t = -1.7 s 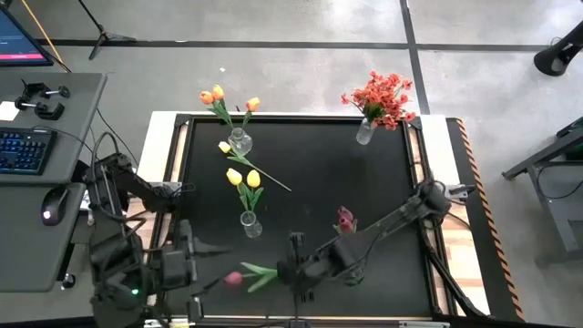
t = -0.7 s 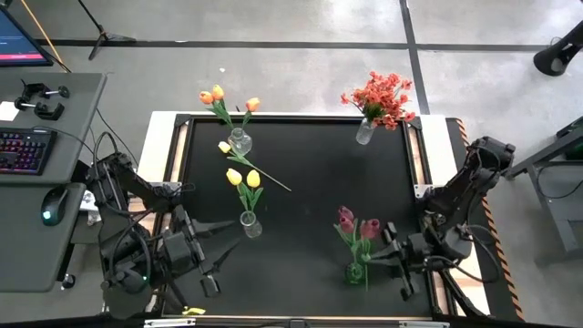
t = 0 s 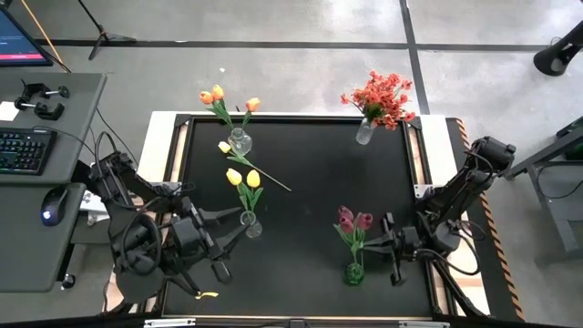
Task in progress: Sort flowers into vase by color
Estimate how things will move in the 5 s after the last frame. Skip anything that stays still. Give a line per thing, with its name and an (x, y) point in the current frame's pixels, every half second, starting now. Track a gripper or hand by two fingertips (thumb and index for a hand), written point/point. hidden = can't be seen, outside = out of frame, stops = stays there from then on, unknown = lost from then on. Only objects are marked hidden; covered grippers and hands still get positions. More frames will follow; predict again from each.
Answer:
dark red tulip: (361, 239) (358, 242) (355, 245) (351, 247) (350, 249) (349, 254) (349, 261) (349, 257) (358, 255) (357, 249) (361, 247)
green glass vase with dark red tulips: (351, 250) (351, 250) (352, 250) (355, 254) (352, 255) (351, 255) (347, 259) (345, 257) (348, 260) (353, 264) (355, 264)
right gripper: (360, 244)/(360, 248) (358, 247)/(358, 250) (356, 249)/(356, 253) (353, 251)/(353, 255) (353, 252)/(353, 255) (352, 255)/(352, 258) (354, 260)/(354, 263) (353, 256)/(353, 260) (361, 255)/(361, 259) (362, 250)/(363, 258) (371, 239)/(375, 256)

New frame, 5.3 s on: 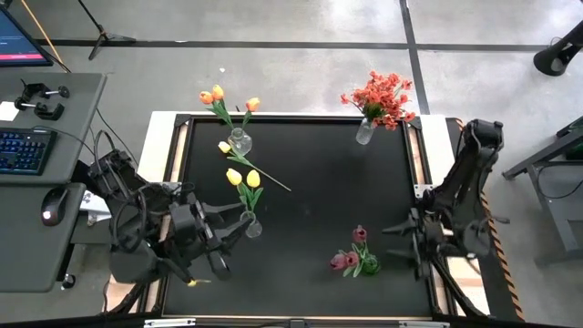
yellow tulip: (250, 164) (250, 164) (250, 164) (250, 164) (250, 164) (250, 164) (250, 164) (253, 164) (269, 151) (302, 124) (309, 126)
left gripper: (244, 203)/(253, 218) (243, 164)/(248, 179) (241, 125)/(242, 140) (230, 138)/(229, 152) (224, 133)/(224, 147) (218, 128)/(219, 141) (217, 125)/(218, 138) (210, 122)/(212, 134) (216, 124)/(218, 138) (251, 138)/(253, 156) (291, 145)/(292, 167)
right gripper: (382, 231)/(386, 251) (355, 194)/(357, 212) (328, 157)/(327, 173) (282, 135)/(279, 149) (272, 147)/(268, 163) (261, 159)/(258, 177) (261, 167)/(259, 175) (263, 167)/(261, 171) (281, 156)/(280, 160) (321, 138)/(320, 142) (322, 151)/(322, 155)

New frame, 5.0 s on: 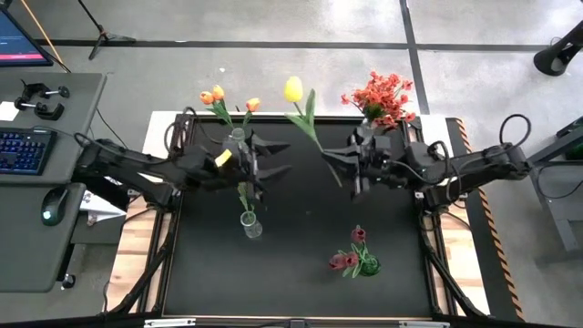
yellow tulip: (309, 126) (288, 145) (279, 146) (252, 156) (225, 198) (229, 190) (234, 190) (239, 197) (245, 204) (250, 209) (259, 206)
left gripper: (291, 145)/(292, 167) (285, 147)/(295, 164) (281, 151)/(287, 156) (253, 158)/(255, 162) (220, 198)/(221, 201) (225, 189)/(226, 192) (230, 190)/(230, 193) (235, 192)/(236, 198) (241, 194)/(242, 202) (241, 193)/(242, 203) (222, 179)/(222, 189)
right gripper: (322, 151)/(322, 155) (302, 166)/(302, 170) (301, 163)/(300, 171) (316, 143)/(313, 162) (340, 132)/(334, 153) (334, 137)/(329, 156) (335, 135)/(329, 154) (335, 135)/(329, 155) (335, 136)/(328, 155) (336, 136)/(329, 155) (342, 133)/(336, 151)

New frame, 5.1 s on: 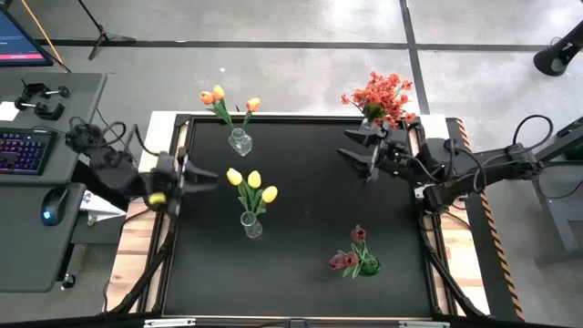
left gripper: (219, 176)/(218, 187) (225, 166)/(224, 169) (214, 171)/(213, 174) (220, 175)/(220, 178) (224, 178)/(224, 181) (225, 179)/(224, 181) (225, 179)/(224, 181) (227, 184)/(226, 187) stops
right gripper: (343, 132)/(337, 150) (337, 149)/(336, 154) (340, 157)/(340, 159) (364, 179)/(364, 182) (365, 188)/(366, 191) (358, 192)/(358, 195) (358, 200)/(359, 203) stops

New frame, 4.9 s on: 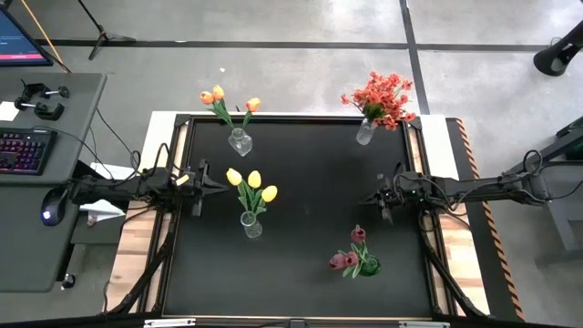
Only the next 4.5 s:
right gripper: (359, 202)/(360, 205) (361, 196)/(362, 199) (363, 190)/(364, 193) (365, 185)/(365, 188) stops
human hand: outside outside outside outside outside outside outside (7, 277)/(38, 262) (20, 235)/(46, 221) (29, 204)/(51, 190)

